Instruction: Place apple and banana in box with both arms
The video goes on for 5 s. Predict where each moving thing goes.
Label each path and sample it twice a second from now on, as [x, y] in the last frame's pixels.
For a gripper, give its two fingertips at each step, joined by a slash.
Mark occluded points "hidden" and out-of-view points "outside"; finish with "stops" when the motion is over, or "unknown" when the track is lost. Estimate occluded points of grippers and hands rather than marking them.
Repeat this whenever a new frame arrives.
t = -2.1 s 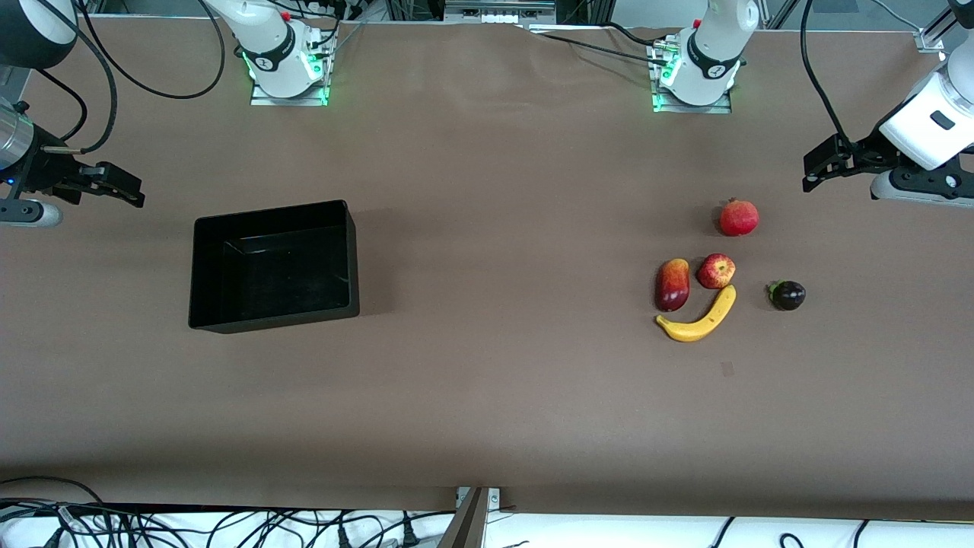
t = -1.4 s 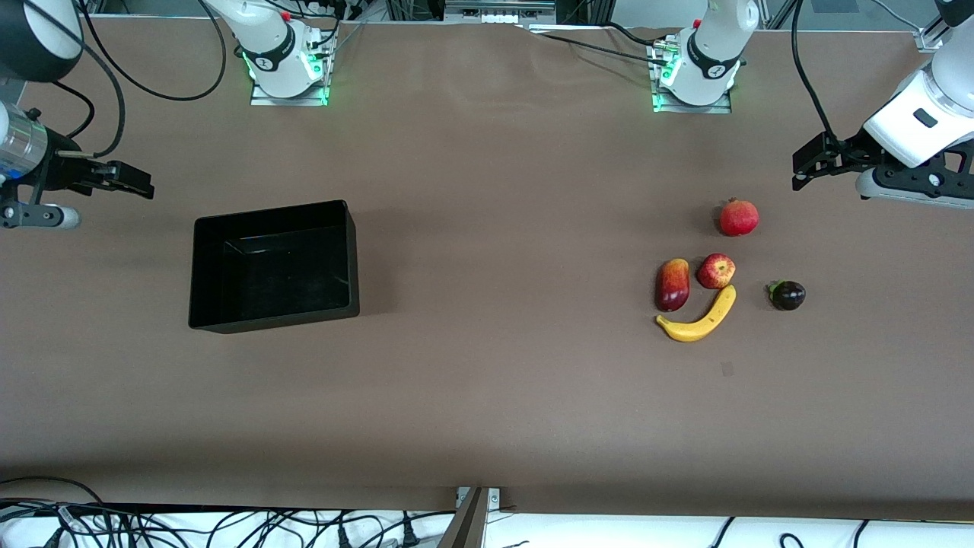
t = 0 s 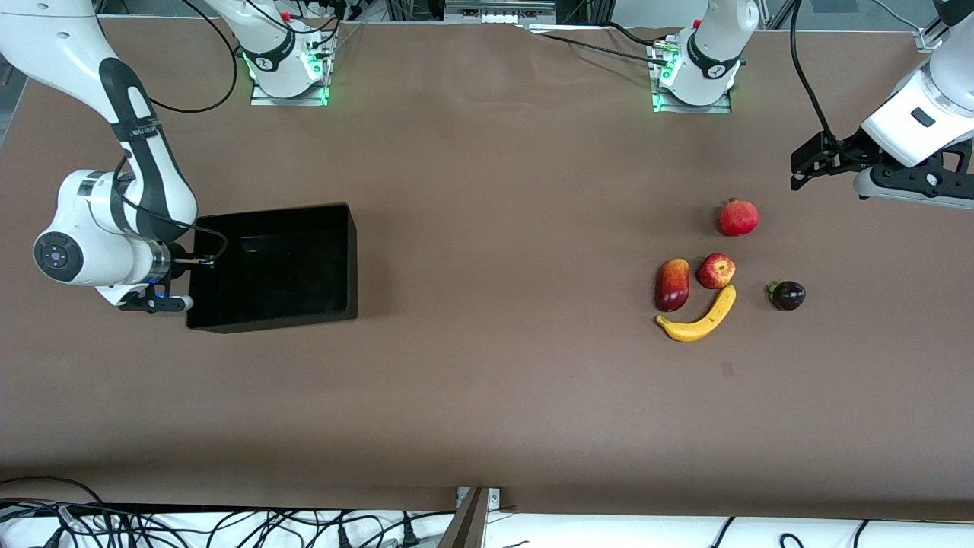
black box: [274, 268] [295, 280] [446, 270] [497, 269] [544, 268] [554, 268] stops
robot's left gripper: [795, 186]/[857, 194] [795, 186]/[856, 194] [794, 186]/[856, 194] [793, 186]/[855, 194] [788, 182]/[850, 191] [787, 176]/[848, 184] [790, 172]/[851, 180] [775, 178]/[833, 188] [748, 221]/[801, 233] [706, 264]/[750, 278] [705, 255]/[742, 276]
robot's right gripper: [205, 261]/[208, 261] [204, 261]/[206, 261] [367, 247]/[368, 247] [457, 249]/[459, 249] [475, 252]/[480, 252] [413, 260]/[450, 260] [241, 269]/[294, 278] [124, 248]/[180, 251] [81, 215]/[138, 219] [89, 208]/[146, 208] [92, 212]/[149, 211]

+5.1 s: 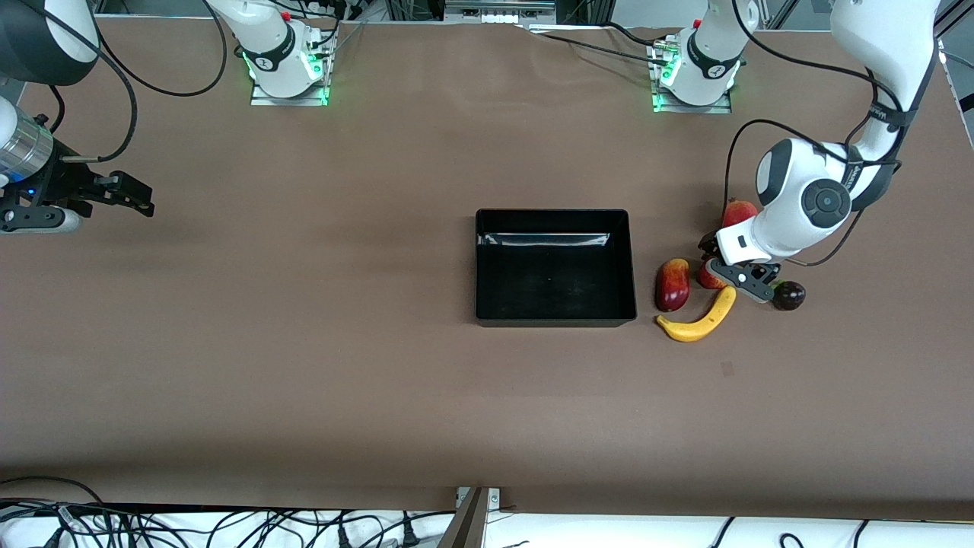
red-yellow apple: [717, 271] [715, 272] [720, 274] [675, 259] [581, 239] hidden hidden hidden hidden [504, 268] [504, 268]
robot's left gripper: [705, 257]/[741, 278] [701, 259]/[736, 280] [708, 263]/[732, 277] [677, 248]/[706, 264] [567, 226]/[596, 235] [504, 239]/[532, 244] [494, 255]/[520, 259] [483, 255]/[509, 259] [496, 270]/[535, 275] [605, 267]/[651, 275] [677, 296]/[711, 322]
robot's right gripper: [92, 212]/[149, 211] [89, 215]/[146, 214] [76, 212]/[136, 211] [93, 202]/[150, 200] [77, 194]/[137, 193] [73, 204]/[134, 203] [63, 204]/[124, 204] [54, 202]/[116, 203] [49, 211]/[111, 213] [43, 211]/[104, 214] [42, 212]/[103, 215]

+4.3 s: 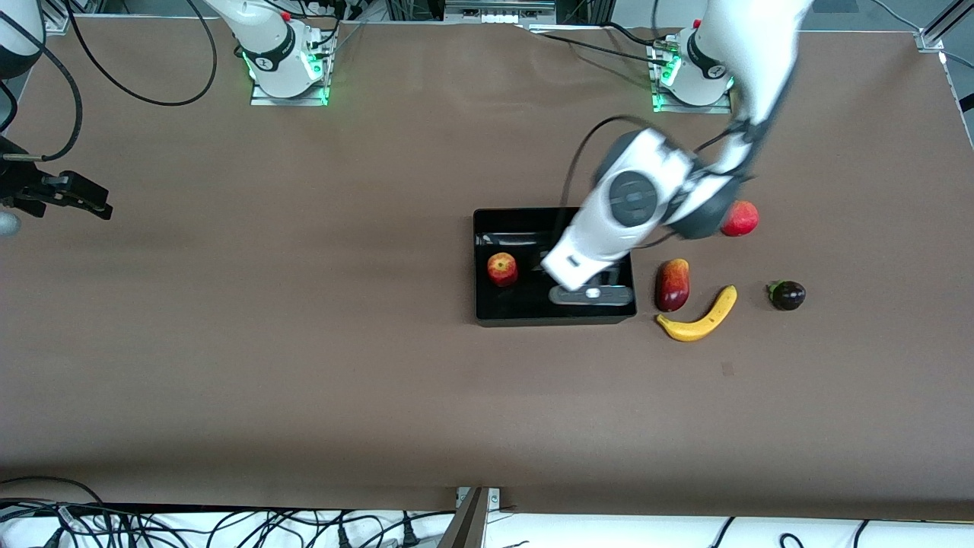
yellow banana: [702, 320] [702, 320] [702, 320] [702, 320] [701, 317] [701, 315] [636, 282] [589, 261] [579, 270] [575, 267] [572, 265]
robot's left gripper: [543, 269]/[587, 270] [668, 291]/[708, 311] [690, 302]/[718, 334] [697, 301]/[722, 334] [691, 303]/[710, 329] [701, 317]/[710, 329] [649, 278]/[660, 289] [588, 246]/[601, 255] [582, 262]/[594, 270] [579, 263]/[598, 276] [603, 256]/[643, 280]

